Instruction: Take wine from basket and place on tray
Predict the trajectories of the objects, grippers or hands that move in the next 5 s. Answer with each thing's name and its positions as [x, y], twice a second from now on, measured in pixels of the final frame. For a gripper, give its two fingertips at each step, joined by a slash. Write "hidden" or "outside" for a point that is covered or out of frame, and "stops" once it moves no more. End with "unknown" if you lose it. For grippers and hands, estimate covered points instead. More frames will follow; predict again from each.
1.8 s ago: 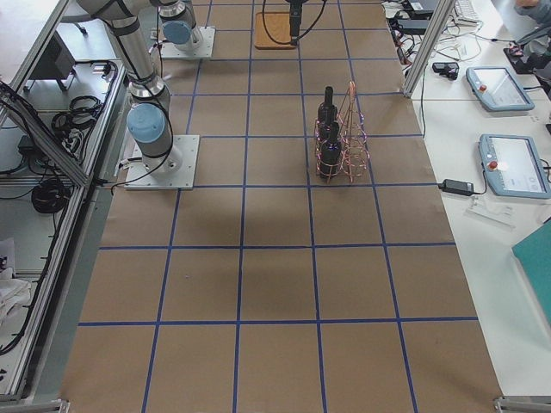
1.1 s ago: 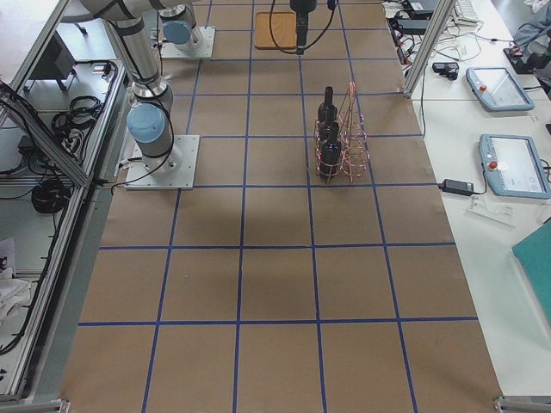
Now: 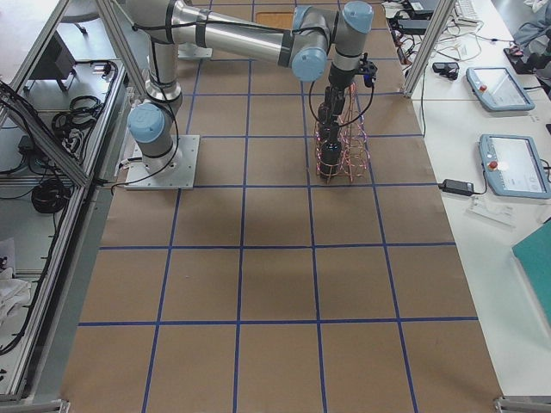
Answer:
dark wine bottle: [328, 135] [328, 135] [328, 125] [328, 113] [301, 98] [290, 80] [286, 60] [286, 52] stops
robot's right gripper: [332, 102]/[333, 119] [329, 110]/[330, 125] [330, 114]/[331, 120] [329, 88]/[329, 94] [303, 68]/[303, 74] [285, 57]/[284, 62] [285, 35]/[282, 39] [286, 25]/[282, 29] [286, 23]/[281, 28] [293, 17]/[282, 29] [299, 23]/[293, 35]

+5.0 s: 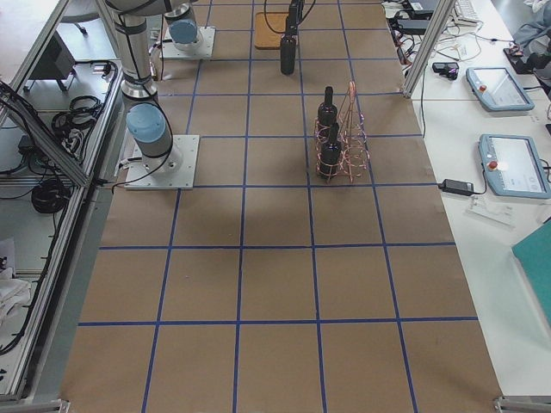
robot's left gripper: outside outside [285, 0]/[283, 11] [289, 16]/[286, 27] [289, 24]/[287, 32] [290, 25]/[288, 32] [293, 26]/[292, 33] [292, 28]/[291, 32] [291, 30]/[291, 31] [292, 24]/[291, 32] [290, 23]/[287, 33]
robot's right gripper: [299, 24]/[294, 36] [305, 29]/[305, 42] [295, 36]/[298, 51] [293, 38]/[295, 53] [291, 36]/[293, 52] [290, 34]/[292, 50] [298, 31]/[301, 47] stops

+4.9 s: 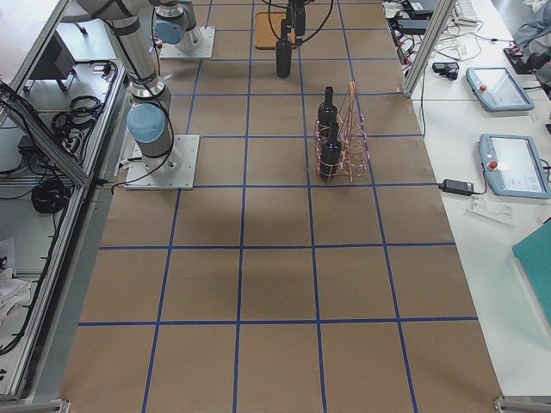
dark wine bottle: [283, 53] [283, 53] [283, 53] [283, 53] [284, 52] [287, 39] [288, 14] [282, 8] [277, 10] stops
robot's left gripper: [292, 22]/[289, 33] [287, 25]/[285, 35] [286, 29]/[284, 35] [285, 29]/[283, 35] [285, 31]/[284, 34] [287, 16]/[286, 20] outside outside outside outside outside

